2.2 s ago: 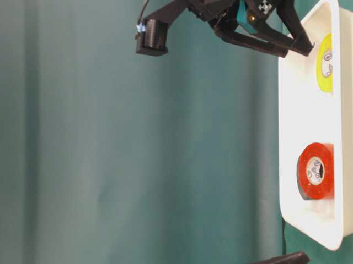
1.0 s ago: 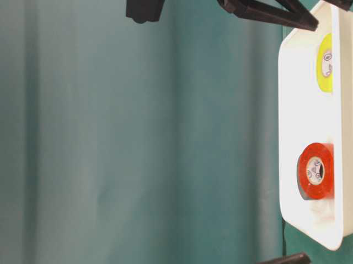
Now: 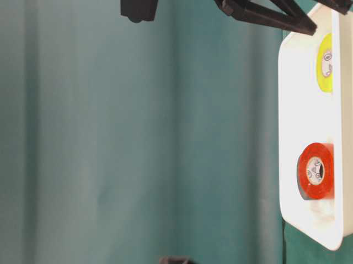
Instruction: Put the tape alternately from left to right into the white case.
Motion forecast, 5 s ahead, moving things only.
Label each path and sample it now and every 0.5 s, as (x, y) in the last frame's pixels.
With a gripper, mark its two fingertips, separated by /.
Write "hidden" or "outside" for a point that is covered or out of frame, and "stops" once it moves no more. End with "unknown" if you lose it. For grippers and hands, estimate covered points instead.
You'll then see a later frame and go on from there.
white tape roll: hidden hidden hidden hidden (342, 243) (313, 225) (284, 156) (276, 109) (273, 95) (288, 89) (301, 83)
left gripper: outside outside outside outside outside (301, 224)/(301, 232) (276, 158)/(278, 162) (269, 109)/(273, 113) (267, 94)/(271, 97) (267, 89)/(272, 91) (268, 87)/(274, 90)
right gripper: (315, 31)/(346, 12) (316, 32)/(348, 12) (318, 32)/(350, 12) (318, 32)/(350, 12) (319, 32)/(350, 12) (319, 32)/(350, 12) (319, 32)/(350, 12) (322, 31)/(352, 9) (325, 29)/(352, 7) (326, 28)/(352, 6) (327, 27)/(352, 4)

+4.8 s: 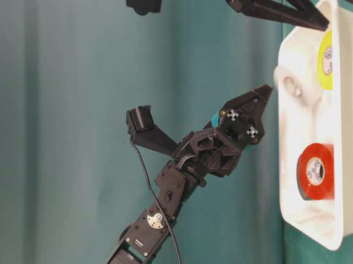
white tape roll: (298, 85) (306, 78) (310, 74) stops
left gripper: (267, 86)/(272, 88) (271, 90)/(276, 93) (279, 104)/(289, 108) (290, 131)/(312, 139) (302, 158)/(335, 169) (323, 177)/(351, 192) (327, 180)/(352, 195) (330, 183)/(352, 200) (330, 183)/(352, 200) (333, 184)/(352, 201) (334, 184)/(352, 201)

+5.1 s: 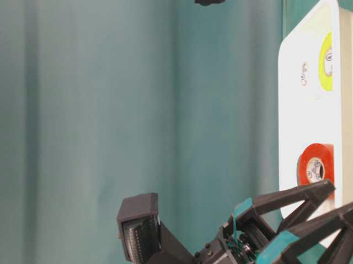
blue tape roll: hidden hidden (310, 15) (293, 52) (289, 100) (290, 111) (293, 118) (301, 123) (308, 128) (311, 130) (311, 130)
right gripper: outside outside (290, 15)/(299, 10) (277, 56)/(286, 51) (278, 102)/(286, 100) (281, 112)/(287, 110) (284, 117)/(290, 115) (288, 117)/(295, 115) (292, 117)/(300, 116) (286, 105)/(304, 105) (292, 87)/(316, 84)

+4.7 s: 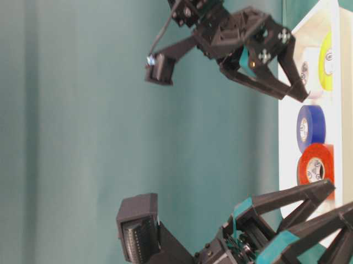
left gripper: (334, 184)/(352, 201) (334, 184)/(352, 201) (334, 184)/(352, 201) (336, 179)/(352, 196) (345, 155)/(352, 173) (352, 131)/(352, 149) (352, 111)/(352, 130) (352, 115)/(352, 133) (352, 120)/(352, 133) (352, 118)/(352, 127) (352, 114)/(352, 121)
right gripper: (282, 97)/(305, 99) (298, 81)/(322, 74) (315, 65)/(339, 50) (328, 52)/(352, 30) (328, 52)/(352, 30) (328, 52)/(352, 30) (328, 52)/(352, 29) (331, 48)/(352, 26) stops

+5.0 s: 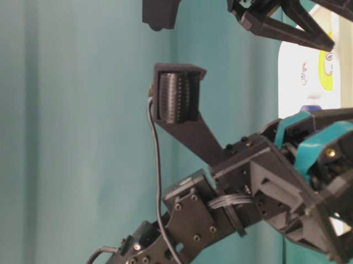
teal tape roll: hidden hidden (327, 122) (303, 127) (293, 124) (329, 116) stops
left gripper: (352, 114)/(352, 121) (349, 117)/(352, 123) (326, 122)/(347, 126) (299, 127)/(324, 128) (291, 124)/(315, 124) (290, 120)/(323, 123) (292, 121)/(326, 124) (299, 126)/(336, 134) (315, 144)/(351, 160) (345, 165)/(352, 189) (344, 183)/(352, 208)

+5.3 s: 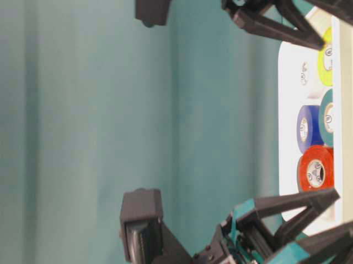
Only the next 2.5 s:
left gripper: (338, 193)/(352, 219) (325, 224)/(352, 253) (305, 249)/(336, 263) outside outside outside
right gripper: (323, 46)/(352, 24) (289, 34)/(319, 9) (277, 23)/(303, 0) outside outside outside

